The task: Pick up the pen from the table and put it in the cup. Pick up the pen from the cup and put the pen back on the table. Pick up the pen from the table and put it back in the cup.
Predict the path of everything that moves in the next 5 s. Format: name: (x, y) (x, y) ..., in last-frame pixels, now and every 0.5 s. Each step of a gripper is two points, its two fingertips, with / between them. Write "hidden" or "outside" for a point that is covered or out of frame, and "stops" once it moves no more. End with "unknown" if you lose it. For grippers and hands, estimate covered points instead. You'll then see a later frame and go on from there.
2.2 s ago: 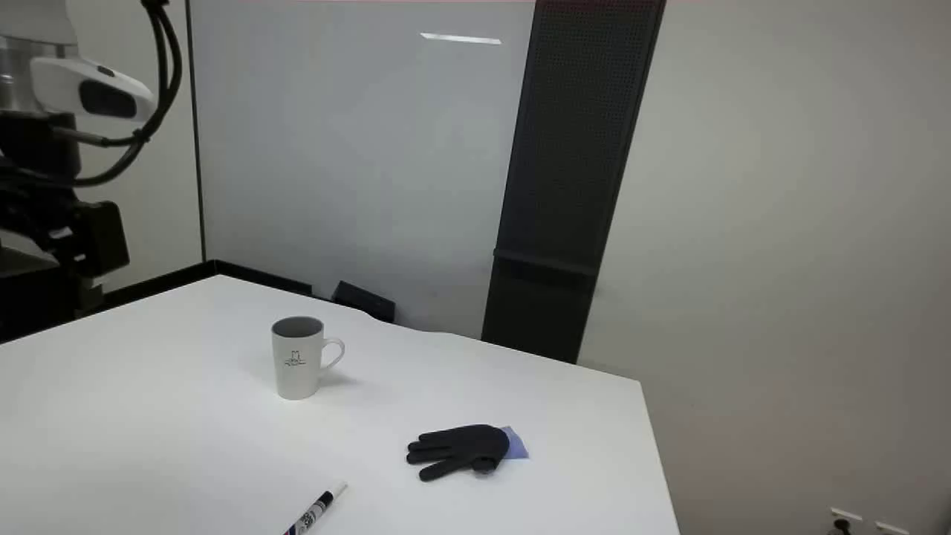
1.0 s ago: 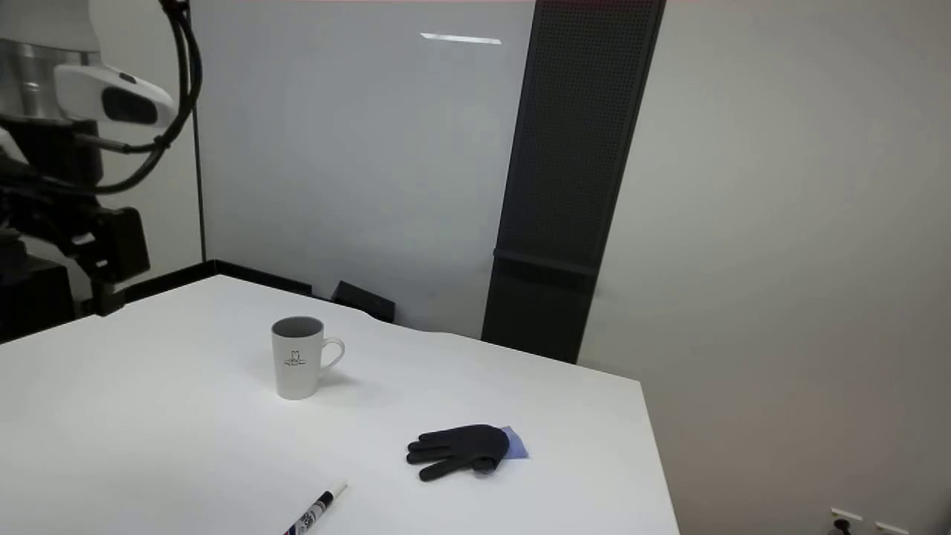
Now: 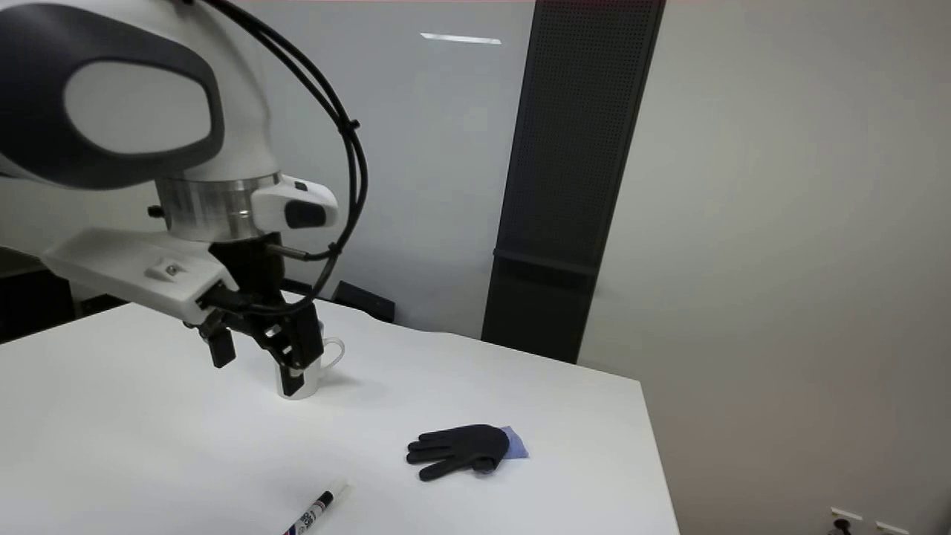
gripper: (294, 386)/(230, 362) (322, 427)/(260, 403) (321, 458)/(261, 434) (307, 485)/(250, 459) (293, 506)/(240, 474) (291, 511)/(238, 478) (289, 528)/(233, 496) outside/(239, 519) outside/(251, 509) outside/(253, 509) outside/(262, 533)

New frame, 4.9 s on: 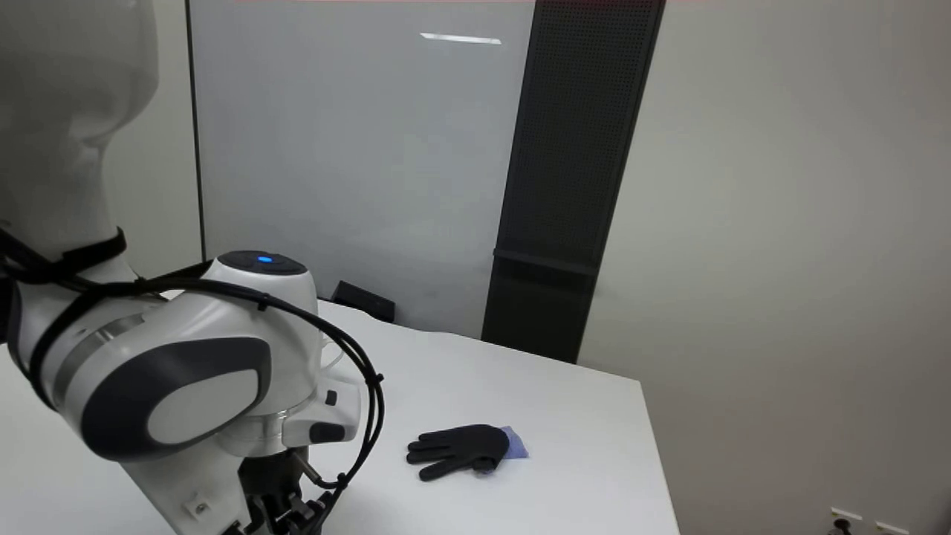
black and white marker pen: hidden hidden hidden hidden hidden (322, 366) (316, 325) (307, 306) (305, 306) (305, 306) (294, 301)
gripper: outside/(256, 527) outside outside (303, 526)/(291, 509) (312, 452)/(303, 436) (308, 383)/(302, 367) (303, 339)/(298, 324) (289, 318)/(285, 303) (290, 320)/(286, 305) (290, 320)/(286, 305) (280, 315)/(276, 300)

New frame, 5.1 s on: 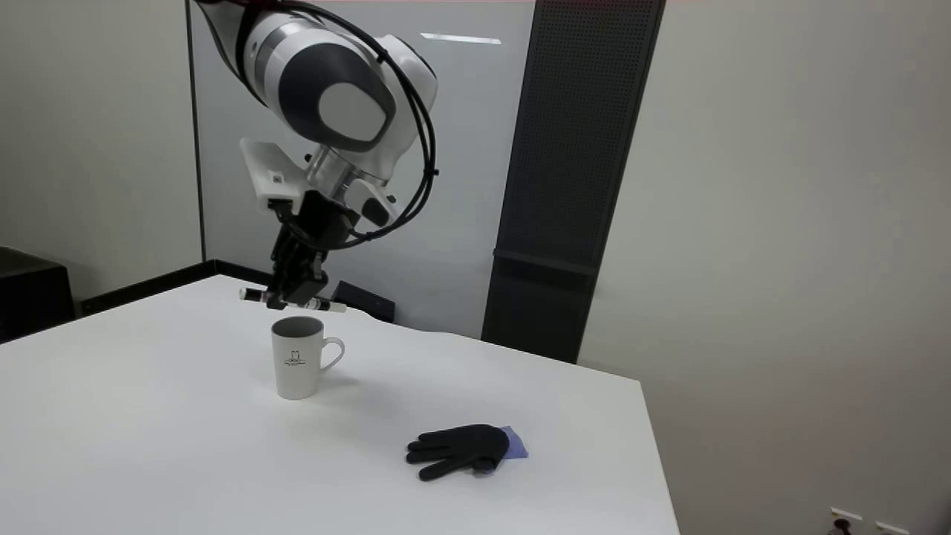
black and white marker pen: (293, 300) (294, 295) (290, 283) (275, 275) (270, 282) (278, 291) (287, 309) (285, 319) (288, 330) (291, 342) (294, 354)
gripper: (277, 313)/(273, 299) (277, 306)/(274, 294) (273, 286)/(272, 276) (256, 276)/(260, 268) (249, 282)/(256, 275) (259, 288)/(267, 281) (268, 305)/(277, 299) (265, 317)/(276, 310) (271, 310)/(290, 293) (297, 305)/(307, 283) (334, 298)/(334, 274)

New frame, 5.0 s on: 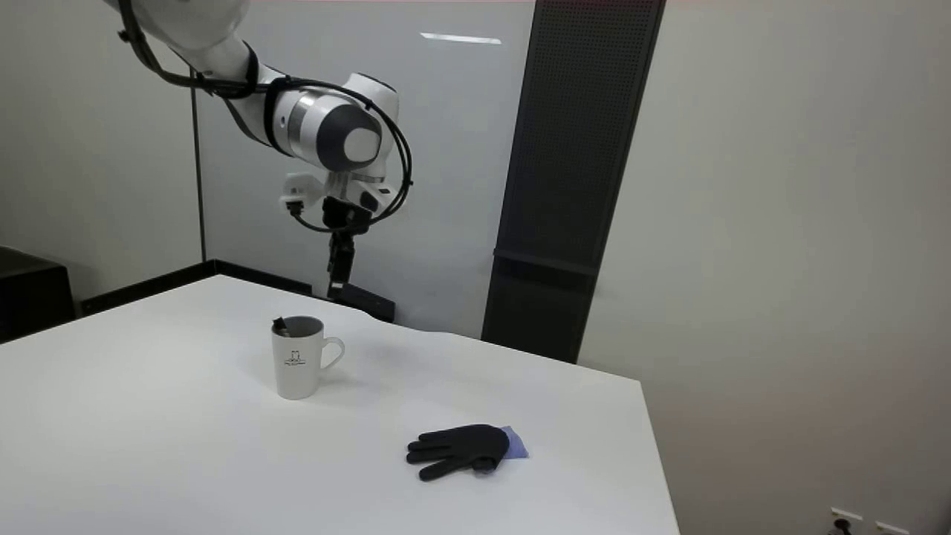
gripper: (334, 298)/(334, 274) (338, 299)/(330, 277) (311, 308)/(301, 288) (294, 313)/(283, 294) (290, 316)/(277, 299) (291, 318)/(277, 303) (289, 320)/(274, 306) (287, 324)/(273, 310) (289, 328)/(277, 316) stops

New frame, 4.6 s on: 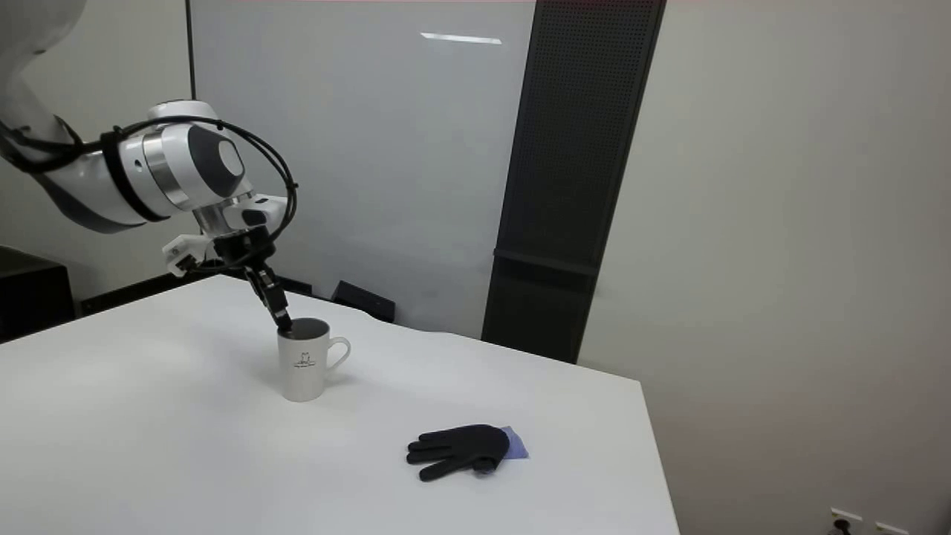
black and white marker pen: (299, 355) (299, 348) (282, 326) (264, 302) (247, 278) (195, 343) (168, 382) (143, 418) (144, 436) (143, 443) (133, 439)
gripper: (287, 327)/(282, 321) (288, 320)/(284, 316) (290, 288)/(286, 283) (292, 250)/(288, 245) (249, 247)/(245, 241) (202, 306)/(197, 302) (160, 352)/(154, 350) (165, 373)/(157, 371) (184, 382)/(174, 379) (215, 358)/(194, 346) (236, 336)/(211, 316)

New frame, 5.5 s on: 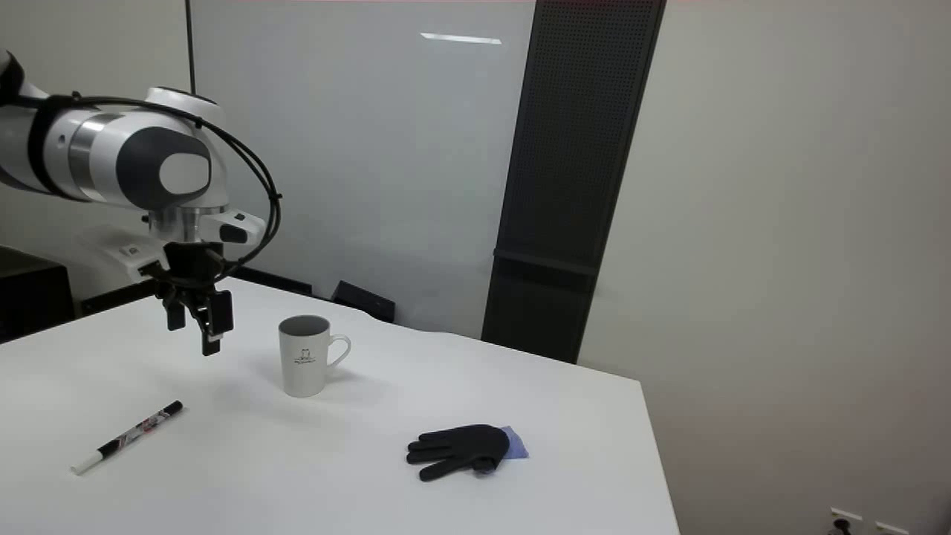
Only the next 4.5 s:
gripper: (211, 352)/(179, 329) (209, 355)/(176, 332) (203, 364)/(168, 343) (173, 390)/(136, 371) (150, 416)/(113, 396) (140, 442)/(104, 421) (138, 454)/(103, 431) (131, 455)/(96, 432) (124, 453)/(90, 431) (115, 452)/(95, 439)

